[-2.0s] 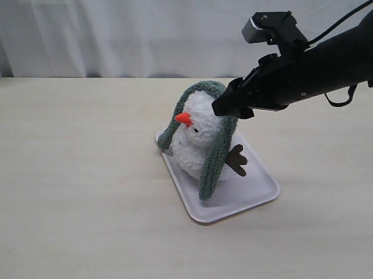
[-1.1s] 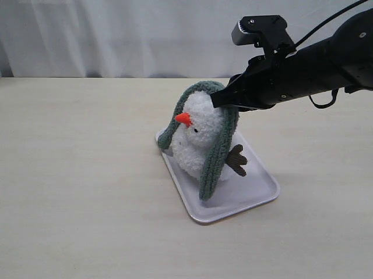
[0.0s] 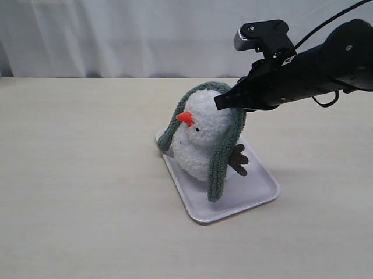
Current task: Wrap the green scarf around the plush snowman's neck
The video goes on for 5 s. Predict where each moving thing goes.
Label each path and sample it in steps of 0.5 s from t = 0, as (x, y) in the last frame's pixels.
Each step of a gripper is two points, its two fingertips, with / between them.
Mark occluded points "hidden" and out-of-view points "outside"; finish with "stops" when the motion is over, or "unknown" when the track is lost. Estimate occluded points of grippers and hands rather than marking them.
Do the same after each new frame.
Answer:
green scarf: (209, 135) (206, 149) (204, 151) (203, 150) (202, 149) (202, 149) (202, 149) (202, 149) (202, 150) (198, 154) (195, 156)
white plush snowman: (206, 138) (203, 138) (201, 138) (198, 139) (197, 139) (197, 139) (197, 139) (197, 139) (197, 139) (193, 143) (191, 145)
white rectangular tray: (218, 171) (218, 171) (216, 173) (213, 175) (212, 176) (212, 176) (212, 176) (211, 176) (210, 177) (206, 181) (204, 183)
robot's right gripper: (229, 102)/(231, 102) (229, 123)/(232, 122) (220, 135)/(240, 128) (221, 142)/(244, 134) (195, 197)/(208, 183) (202, 250)/(217, 234) (255, 207)/(273, 202) (261, 205)/(279, 202) (254, 203)/(271, 200) (260, 192)/(262, 191) (254, 175)/(256, 175)

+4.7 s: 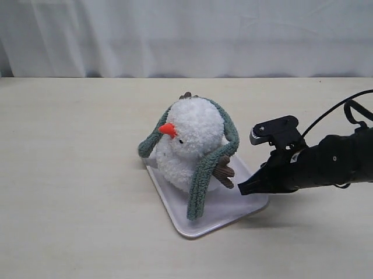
green scarf: (195, 156) (195, 156) (195, 156) (195, 156) (197, 153) (203, 145) (207, 139) stops
white plush snowman: (191, 145) (191, 145) (191, 145) (191, 145) (195, 142) (204, 137) (210, 134) stops
white rectangular tray: (204, 183) (204, 183) (204, 183) (204, 183) (205, 179) (209, 170) (213, 164) stops
robot's right gripper: (258, 182)/(260, 181) (257, 167)/(259, 166) (217, 176)/(219, 175) (160, 234)/(163, 232) (160, 237)/(161, 235) (208, 225)/(209, 223) (232, 212)/(233, 210) (208, 179)/(218, 169) (235, 134)/(271, 120) (246, 119)/(275, 116) (236, 176)/(261, 168)

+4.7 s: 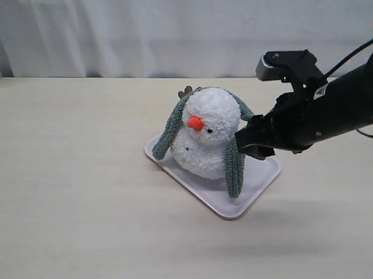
green scarf: (207, 139) (207, 139) (207, 139) (207, 139) (207, 139) (207, 139) (207, 138) (206, 137) (204, 133) (201, 124) (201, 120)
robot's right gripper: (237, 147)/(264, 141) (236, 182)/(260, 174) (220, 201)/(242, 189) (205, 185)/(207, 184) (231, 186)/(247, 177) (230, 199)/(252, 189) (220, 183)/(239, 175) (219, 191)/(230, 188) (210, 179)/(212, 178) (208, 134)/(210, 133) (216, 124)/(218, 123)

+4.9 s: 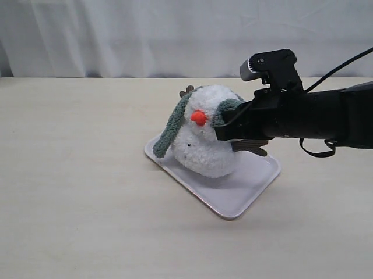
green scarf: (201, 119) (203, 124) (204, 137) (204, 138) (205, 139) (205, 139) stops
robot's right gripper: (222, 122)/(224, 121) (208, 147)/(210, 146) (218, 180)/(220, 179) (212, 187)/(216, 185) (182, 234)/(194, 221) (184, 230)/(200, 212) (181, 207)/(196, 191) (184, 180)/(197, 160) (124, 193)/(141, 174) (142, 209)/(153, 193) (172, 216)/(182, 198)

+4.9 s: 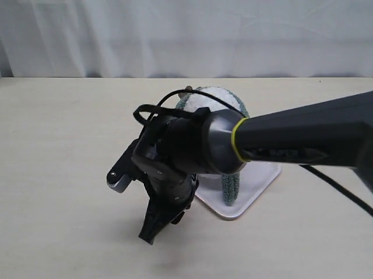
green scarf: (205, 142) (205, 142) (206, 142) (215, 141) (220, 142) (220, 142) (220, 142) (220, 142) (220, 141) (216, 140) (214, 139)
white plush snowman: (210, 134) (210, 133) (210, 133) (212, 135) (219, 139) stops
robot's right gripper: (167, 217)/(177, 199) (180, 198)/(191, 182) (193, 205)/(198, 192) (227, 204)/(227, 200) (233, 214)/(233, 194) (197, 215)/(210, 195) (163, 174)/(192, 160) (157, 167)/(186, 155) (163, 162)/(192, 151) (166, 165)/(184, 158) (177, 162)/(179, 161)

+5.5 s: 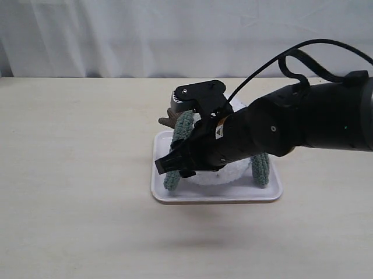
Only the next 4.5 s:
green scarf: (214, 139) (216, 140) (215, 139) (215, 139) (215, 138) (216, 138) (216, 137) (220, 138) (224, 139) (224, 142)
robot's right gripper: (168, 166)/(194, 157) (146, 182)/(173, 171) (144, 207)/(171, 197) (146, 201)/(173, 193) (149, 190)/(176, 185) (162, 190)/(165, 189) (171, 187)/(173, 185) (219, 170)/(221, 168) (224, 174)/(226, 172) (212, 202)/(214, 199)

